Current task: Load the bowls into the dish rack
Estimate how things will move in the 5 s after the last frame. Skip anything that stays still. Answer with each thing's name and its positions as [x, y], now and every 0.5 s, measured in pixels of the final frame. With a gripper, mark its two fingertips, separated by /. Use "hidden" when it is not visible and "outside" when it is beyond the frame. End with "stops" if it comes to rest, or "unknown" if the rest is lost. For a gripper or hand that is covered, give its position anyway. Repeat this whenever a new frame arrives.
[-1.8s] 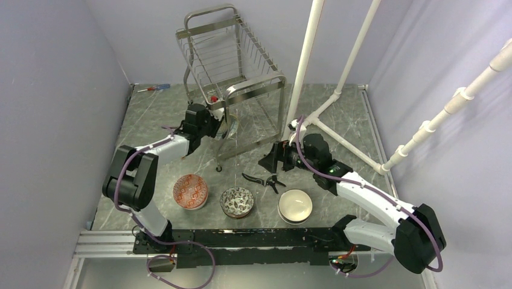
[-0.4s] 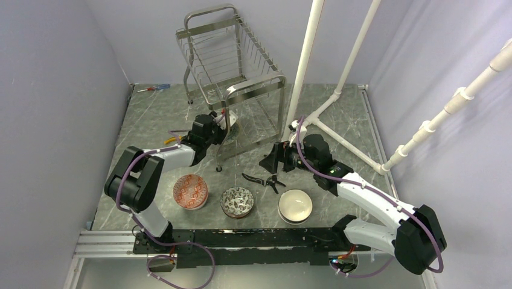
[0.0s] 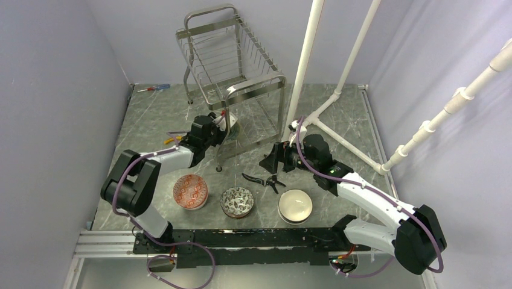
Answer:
steel two-tier dish rack: [232, 86] [232, 86] [232, 86] [232, 86] [232, 86] [232, 87] [231, 87] [225, 90] [218, 92] [215, 93] [213, 93]
yellow bowl with blue rim: [229, 127] [229, 129] [227, 131] [226, 132] [225, 132] [225, 132] [224, 132] [221, 135] [217, 139] stops
robot's left gripper: [211, 123]/[222, 133] [205, 118]/[223, 131] [193, 122]/[214, 131] [178, 130]/[200, 127] [188, 129]/[202, 120] [196, 128]/[202, 123] [198, 125]/[200, 122] [194, 129]/[196, 126] [187, 136]/[189, 133] stops
robot's right gripper: [260, 162]/[276, 158] [260, 162]/[276, 158] [260, 163]/[276, 158] [260, 161]/[276, 156] [260, 161]/[276, 156] [259, 163]/[275, 158] [255, 164]/[271, 158] [253, 161]/[268, 156] [235, 165]/[251, 157] [217, 144]/[234, 136] [221, 133]/[223, 132]

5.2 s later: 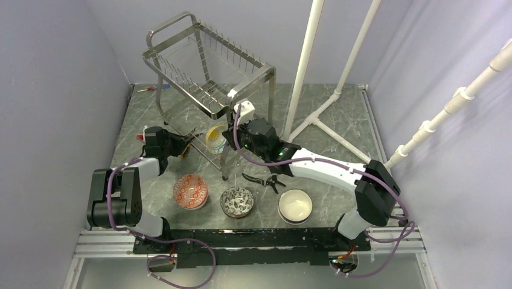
steel two-tier dish rack: [211, 93] [213, 90] [217, 88] [223, 85] [224, 85] [224, 85] [227, 83] [231, 81] stops
yellow bowl with blue rim: [218, 139] [223, 136] [232, 131] [240, 127] [242, 126] [242, 126] [246, 124] [251, 120] [254, 118] stops
robot's left gripper: [187, 141]/[189, 138] [192, 140]/[193, 137] [202, 140]/[203, 137] [212, 138]/[213, 135] [211, 146]/[221, 132] [194, 136]/[210, 125] [180, 145]/[199, 134] [181, 148]/[200, 138] [181, 152]/[201, 143] [192, 156]/[210, 153] [196, 158]/[214, 156]
robot's right gripper: [224, 132]/[226, 131] [232, 126]/[235, 125] [245, 119]/[248, 117] [260, 115]/[270, 113] [261, 127]/[280, 124] [244, 152]/[250, 148] [249, 142]/[250, 142] [270, 134]/[271, 133] [266, 137]/[273, 136] [251, 164]/[265, 159] [246, 187]/[255, 183]

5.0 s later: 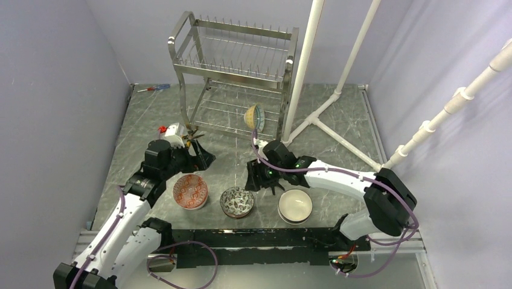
black-and-white floral bowl with pink outside: [237, 201] [237, 201] [238, 202] [240, 202] [241, 199] [240, 194] [243, 185] [248, 165] [245, 157] stops
robot's left gripper: [196, 158]/[214, 156] [197, 158]/[215, 156] [197, 158]/[215, 156] [198, 161]/[215, 158] [199, 161]/[216, 158] [199, 162]/[216, 159] [201, 163]/[217, 160] [211, 158]/[224, 155] [224, 156]/[233, 153] [236, 164]/[243, 159] [242, 162]/[247, 157]
robot's right gripper: [246, 188]/[255, 185] [246, 199]/[253, 195] [249, 197]/[251, 196] [252, 195]/[254, 193] [249, 191]/[255, 186] [254, 185]/[254, 185] [255, 175]/[255, 174] [259, 160]/[260, 160] [256, 153]/[256, 153] [254, 151]/[254, 151] [254, 149]/[254, 149]

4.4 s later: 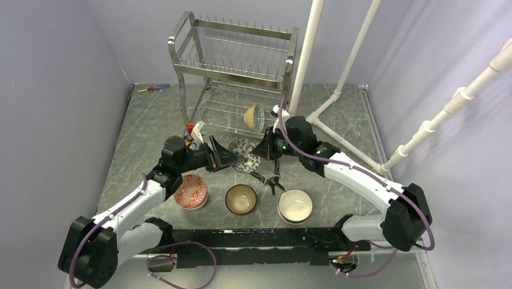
black-and-white floral bowl with pink outside: [244, 155] [244, 155] [245, 154] [245, 154] [243, 155] [238, 151] [230, 138] [229, 125] [229, 117] stops
robot's left gripper: [234, 163]/[242, 158] [242, 162]/[247, 157] [238, 162]/[244, 157] [239, 161]/[244, 157] [236, 164]/[242, 160] [230, 158]/[238, 155] [220, 142]/[232, 141] [218, 133]/[230, 132] [220, 120]/[232, 119] [222, 119]/[234, 118] [223, 117]/[235, 117]
robot's right gripper: [254, 151]/[254, 151] [254, 149]/[254, 149] [255, 149]/[255, 149] [254, 149]/[255, 149] [251, 146]/[266, 142] [265, 147]/[280, 145] [279, 150]/[294, 149] [279, 153]/[293, 152] [279, 154]/[294, 154] [279, 156]/[293, 156] [279, 160]/[292, 160]

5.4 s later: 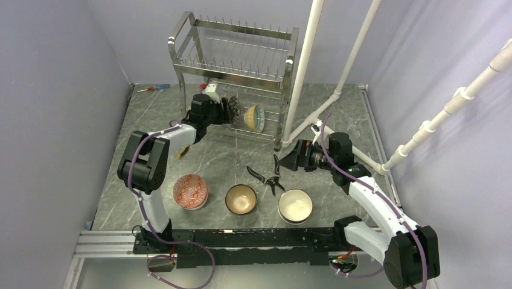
robot's left gripper: [223, 113]/[235, 114] [224, 112]/[235, 113] [229, 115]/[241, 117] [230, 117]/[242, 119] [230, 117]/[242, 119] [226, 117]/[243, 118] [212, 113]/[232, 114] [199, 132]/[220, 134] [205, 151]/[223, 153] [212, 153]/[229, 156] [213, 163]/[230, 166]

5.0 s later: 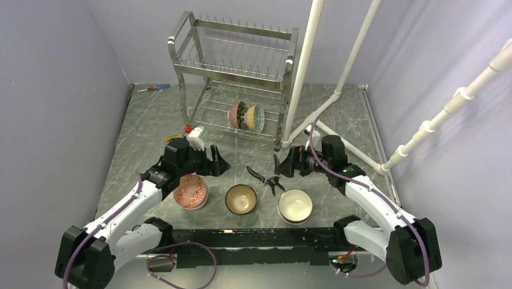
brown bowl with tan inside: [241, 200] [241, 200] [241, 200] [241, 200] [242, 199] [252, 179] [259, 169] stops
robot's left gripper: [213, 163]/[229, 166] [215, 163]/[231, 165] [213, 159]/[229, 160] [213, 158]/[229, 157] [211, 159]/[227, 158] [212, 159]/[229, 159] [233, 158]/[243, 157] [244, 169]/[252, 166] [251, 175]/[259, 169] [256, 174]/[261, 170] [256, 176]/[261, 171]
robot's right gripper: [275, 169]/[289, 166] [257, 184]/[271, 175] [250, 193]/[264, 182] [250, 198]/[258, 191] [250, 194]/[251, 193] [255, 177]/[257, 177] [266, 164]/[268, 164] [265, 164]/[267, 164] [265, 163]/[266, 163] [265, 163]/[267, 162] [259, 162]/[270, 158]

